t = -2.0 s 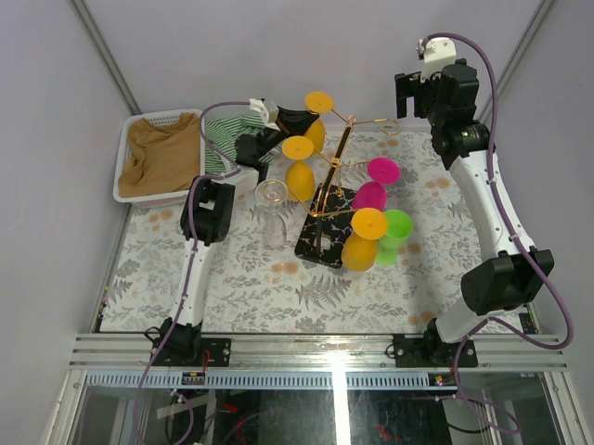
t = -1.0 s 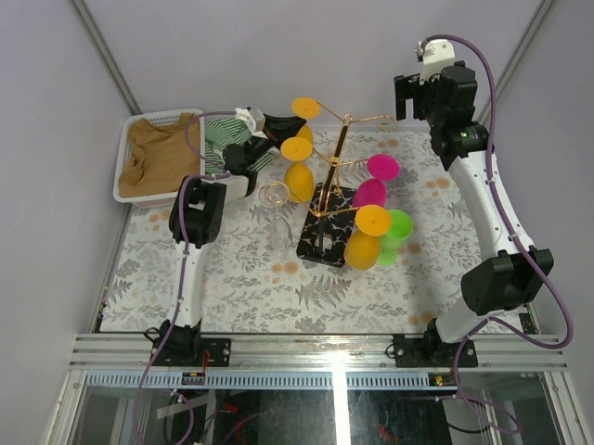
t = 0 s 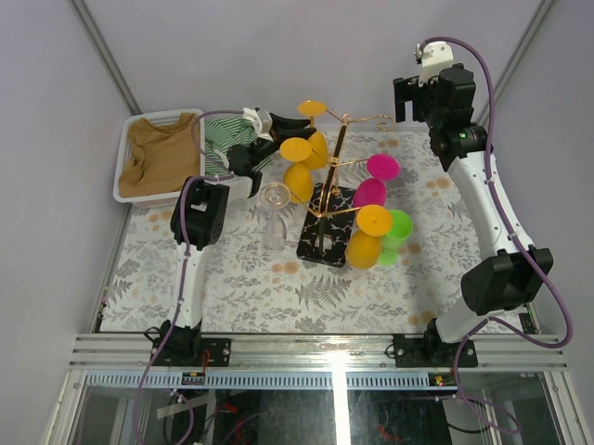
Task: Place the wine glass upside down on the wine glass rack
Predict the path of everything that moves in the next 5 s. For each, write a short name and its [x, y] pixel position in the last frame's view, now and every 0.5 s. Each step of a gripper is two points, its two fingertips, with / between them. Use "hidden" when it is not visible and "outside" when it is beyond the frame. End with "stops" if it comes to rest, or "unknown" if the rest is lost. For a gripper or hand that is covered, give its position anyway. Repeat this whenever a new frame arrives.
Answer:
green wine glass: [393, 235] [393, 235] [393, 235] [393, 235] [393, 235] [393, 235] [396, 235] [421, 209] [441, 149] [400, 109] [384, 106]
robot's left gripper: [307, 119]/[311, 125] [301, 119]/[315, 141] [272, 120]/[290, 137] [238, 111]/[262, 120] [234, 84]/[264, 91] [247, 64]/[278, 75] [264, 74]/[292, 86] [279, 72]/[308, 87] [309, 85]/[338, 96] [337, 92]/[367, 102] [346, 87]/[380, 99]
robot's right gripper: [401, 100]/[439, 91] [401, 100]/[438, 92] [400, 102]/[437, 93] [421, 116]/[460, 112] [420, 173]/[455, 173] [406, 205]/[434, 205] [410, 232]/[417, 232] [445, 209]/[445, 209] [483, 137]/[483, 137] [427, 103]/[427, 103] [402, 100]/[402, 100]

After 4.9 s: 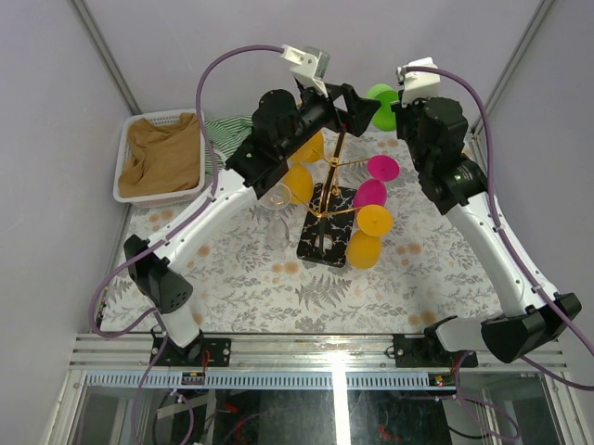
green wine glass: [385, 107] [376, 102] [377, 102] [370, 102] [359, 100] [349, 96] [335, 92] [325, 84] [331, 88] [337, 94] [340, 98]
robot's left gripper: [344, 89]/[377, 100] [344, 92]/[377, 104] [350, 95]/[365, 101] [353, 94]/[355, 95] [355, 97]/[355, 97] [337, 91]/[337, 91] [305, 96]/[305, 96] [290, 91]/[290, 91] [298, 96]/[298, 96] [306, 101]/[307, 101] [309, 103]/[310, 103]
robot's right gripper: [406, 102]/[406, 102] [397, 98]/[397, 98] [398, 97]/[398, 97] [387, 96]/[387, 96] [363, 98]/[388, 92] [372, 98]/[415, 90] [369, 83]/[401, 83] [360, 90]/[381, 91] [364, 82]/[377, 76] [356, 80]/[365, 74] [360, 75]/[363, 73]

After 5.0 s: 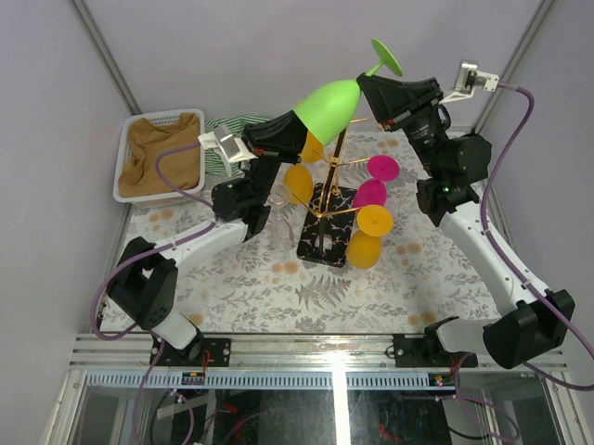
green wine glass: [340, 98] [338, 100] [342, 95] [379, 98] [412, 107] [426, 142] [413, 152] [399, 158] [386, 158] [376, 152] [369, 147]
robot's left gripper: [309, 103]/[310, 103] [306, 99]/[314, 106] [286, 106]/[314, 125] [260, 88]/[301, 103] [219, 72]/[262, 74] [214, 84]/[255, 85] [206, 97]/[246, 97] [204, 98]/[243, 97] [207, 95]/[245, 94] [210, 93]/[248, 93] [212, 94]/[250, 94]
robot's right gripper: [361, 75]/[363, 73] [361, 74]/[361, 73] [364, 68]/[365, 68] [378, 78]/[378, 78] [433, 80]/[433, 80] [436, 123]/[436, 123] [416, 134]/[417, 134] [402, 144]/[403, 144] [385, 143]/[385, 143] [380, 137]/[381, 137] [373, 134]/[373, 134]

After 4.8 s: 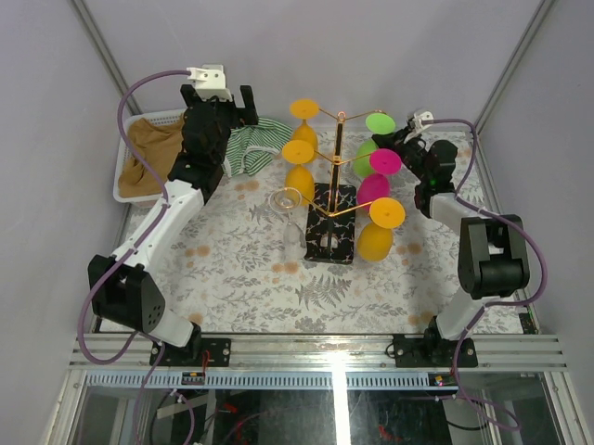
robot's left gripper: [212, 93]/[250, 93] [213, 93]/[250, 94] [214, 94]/[251, 94] [217, 95]/[254, 96] [219, 95]/[256, 96] [219, 95]/[256, 95] [221, 94]/[257, 95] [222, 95]/[258, 95] [219, 100]/[255, 99] [209, 102]/[245, 97] [194, 114]/[230, 103]
robot's right gripper: [375, 134]/[375, 134] [369, 135]/[369, 135] [368, 129]/[368, 129] [370, 125]/[371, 125] [379, 122]/[380, 121] [382, 129]/[383, 129] [377, 138]/[386, 133] [385, 138]/[398, 132] [414, 146]/[430, 143] [429, 141]/[462, 141] [429, 142]/[463, 143]

